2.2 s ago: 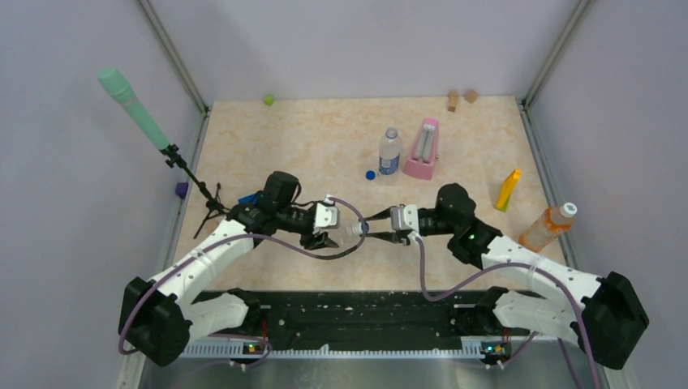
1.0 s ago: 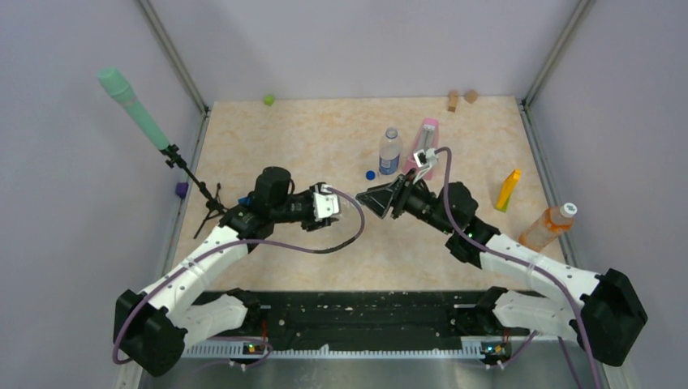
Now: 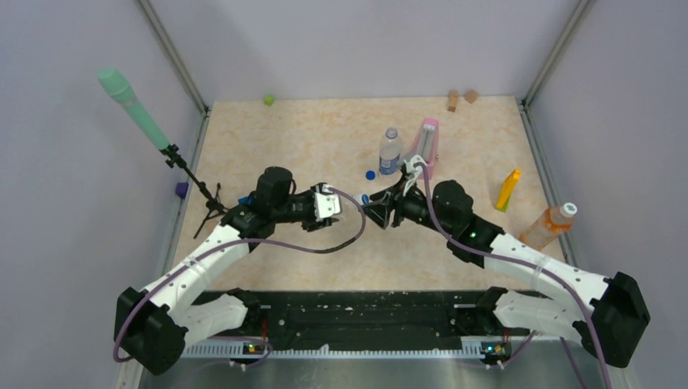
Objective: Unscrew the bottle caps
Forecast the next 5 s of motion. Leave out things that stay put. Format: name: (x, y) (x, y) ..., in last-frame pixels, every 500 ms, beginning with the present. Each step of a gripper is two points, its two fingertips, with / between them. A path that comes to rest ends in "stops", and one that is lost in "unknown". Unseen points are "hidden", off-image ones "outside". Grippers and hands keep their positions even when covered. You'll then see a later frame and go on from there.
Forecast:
clear unlabelled plastic bottle: (342, 207) (342, 207) (342, 207) (342, 207) (342, 207) (342, 207) (342, 208) (343, 209) (343, 210) (342, 208) (334, 192)
robot's left gripper: (336, 201)/(338, 219) (336, 201)/(339, 219) (336, 201)/(339, 219) (336, 201)/(338, 219) (336, 201)/(338, 219) (336, 201)/(338, 219) (336, 201)/(338, 219) (336, 201)/(339, 219) (338, 203)/(341, 221) (337, 203)/(340, 221) (325, 186)/(333, 204)
robot's right gripper: (360, 206)/(369, 197) (367, 214)/(378, 203) (354, 200)/(366, 193) (363, 204)/(375, 196) (367, 212)/(378, 204) (359, 205)/(371, 198) (356, 199)/(367, 194) (359, 198)/(365, 195) (364, 201)/(370, 196) (370, 197)/(376, 191) (402, 188)/(410, 188)

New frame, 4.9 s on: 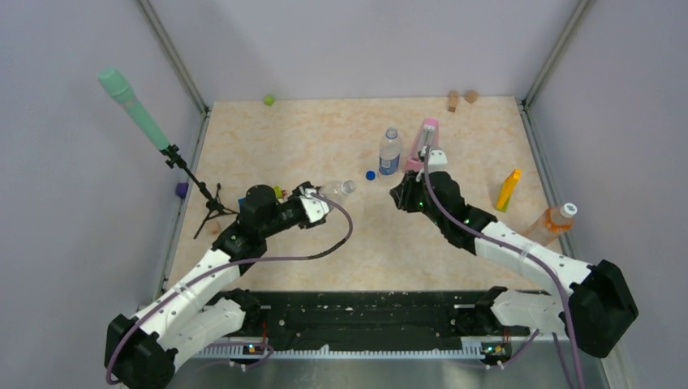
clear unlabelled plastic bottle: (333, 192) (336, 191) (337, 191) (341, 195) (357, 202) (360, 206) (365, 208) (393, 202) (433, 186) (434, 183) (432, 178)
robot's left gripper: (325, 188)/(333, 206) (333, 184)/(342, 202) (335, 185)/(343, 203) (340, 189)/(347, 207) (360, 200)/(363, 219) (366, 202)/(368, 220) (363, 201)/(367, 218) (355, 188)/(366, 220) (322, 161)/(350, 180) (308, 159)/(339, 175) (303, 161)/(334, 176)
robot's right gripper: (393, 190)/(402, 189) (416, 194)/(424, 196) (409, 188)/(419, 191) (414, 180)/(429, 186) (394, 181)/(405, 179) (376, 193)/(386, 190) (377, 193)/(382, 191) (402, 190)/(410, 189) (448, 160)/(458, 160) (438, 159)/(447, 159) (435, 155)/(444, 156)

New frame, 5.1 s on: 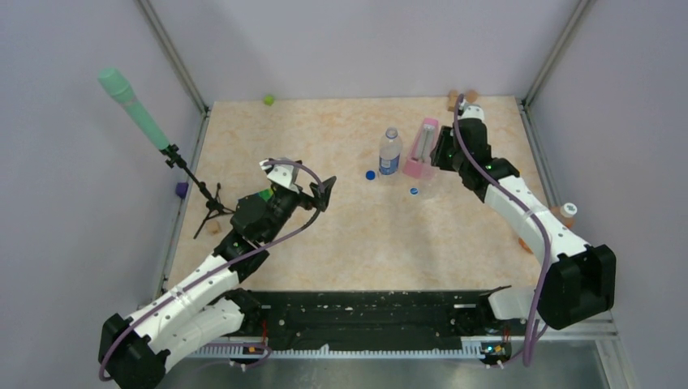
robot's left gripper: (303, 161)/(334, 176) (304, 162)/(335, 177) (303, 163)/(334, 178) (301, 162)/(332, 176) (301, 163)/(332, 178) (307, 166)/(337, 181) (313, 169)/(341, 184) (316, 166)/(344, 182) (319, 168)/(346, 184) stops
robot's right gripper: (434, 154)/(444, 155) (430, 155)/(446, 157) (435, 153)/(457, 155) (514, 174)/(541, 187) (546, 196)/(576, 215) (554, 195)/(579, 215) (558, 198)/(576, 212) (553, 201)/(571, 215) (555, 200)/(575, 216) (561, 202)/(578, 216) (567, 204)/(578, 213)

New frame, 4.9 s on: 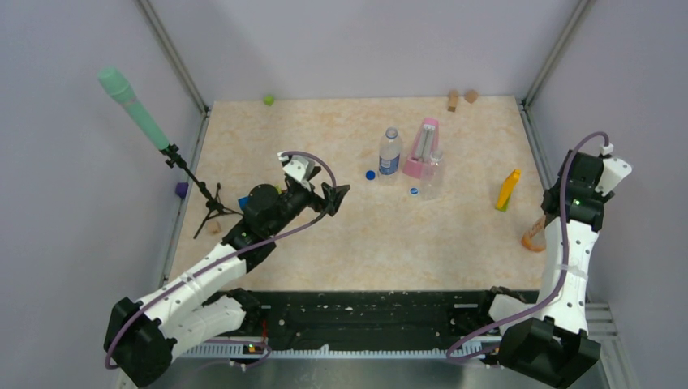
orange drink bottle: (547, 226) (547, 226) (532, 203) (465, 203) (411, 212) (375, 221) (371, 210) (367, 212) (351, 212) stops
white bottle cap: hidden hidden hidden (478, 193) (452, 194) (412, 193) (409, 183) (406, 186) (396, 196) (392, 202) (392, 203)
robot's left gripper: (322, 168)/(349, 185) (322, 168)/(349, 185) (325, 165)/(351, 183) (336, 173)/(358, 194) (375, 169)/(387, 196) (389, 190)/(396, 216) (383, 202)/(389, 220) (382, 204)/(387, 219) (360, 205)/(365, 223) (356, 202)/(359, 222) (356, 202)/(359, 222)
robot's right gripper: (566, 203)/(579, 214) (567, 203)/(576, 210) (563, 187)/(573, 194) (502, 187)/(510, 191) (458, 185)/(462, 187) (410, 185)/(414, 186) (406, 179)/(409, 180) (405, 182)/(407, 182) (397, 196)/(403, 198) (394, 202)/(397, 204) (390, 201)/(392, 203)

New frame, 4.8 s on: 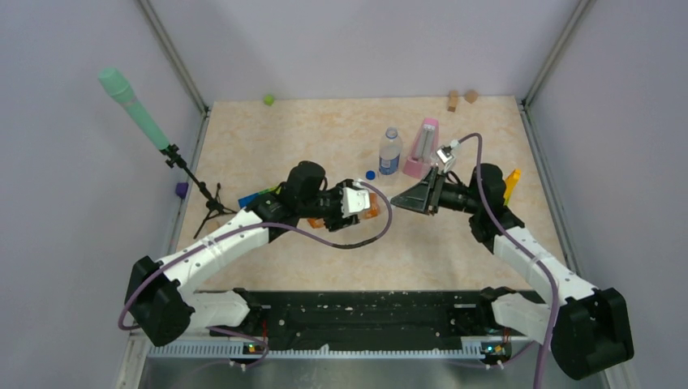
white bottle cap: (392, 202) (392, 204) (393, 212) (392, 211) (381, 199) (380, 195) (380, 198) (382, 202) (385, 203) (384, 194) (381, 192)
robot's left gripper: (356, 201)/(358, 221) (356, 204)/(359, 223) (358, 210)/(359, 230) (356, 213)/(357, 232) (346, 199)/(349, 219) (345, 193)/(349, 213) (345, 195)/(349, 215) (349, 200)/(352, 220) (351, 208)/(352, 228) (346, 192)/(350, 212) (348, 189)/(353, 209)
robot's right gripper: (391, 200)/(393, 202) (390, 204)/(392, 205) (391, 213)/(393, 208) (391, 216)/(393, 207) (390, 191)/(397, 186) (380, 191)/(384, 193) (378, 196)/(380, 197) (382, 204)/(384, 201) (386, 213)/(387, 206) (392, 189)/(399, 183) (383, 188)/(386, 188)

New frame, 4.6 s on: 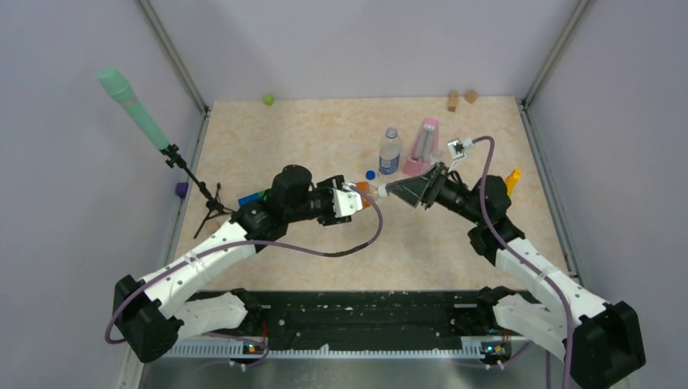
orange drink bottle: (344, 201) (342, 202) (340, 204) (340, 212) stops
white bottle cap: (383, 190) (381, 192) (379, 194) (382, 202) (385, 206) (381, 198) (380, 194) (380, 194) (382, 200) (384, 205) (384, 198)
robot's left gripper: (348, 189)/(352, 210) (348, 189)/(352, 209) (345, 193)/(349, 213) (348, 201)/(350, 221) (351, 208)/(352, 228) (349, 203)/(351, 223) (347, 195)/(350, 215) (346, 193)/(350, 212) (345, 194)/(349, 214) (347, 205)/(349, 225) (352, 201)/(353, 221)
robot's right gripper: (387, 185)/(393, 183) (382, 188)/(384, 189) (379, 192)/(381, 193) (379, 205)/(382, 201) (382, 212)/(383, 202) (387, 206)/(395, 189) (382, 187)/(387, 187) (379, 193)/(382, 194) (377, 196)/(380, 196) (378, 209)/(380, 203) (385, 205)/(390, 191)

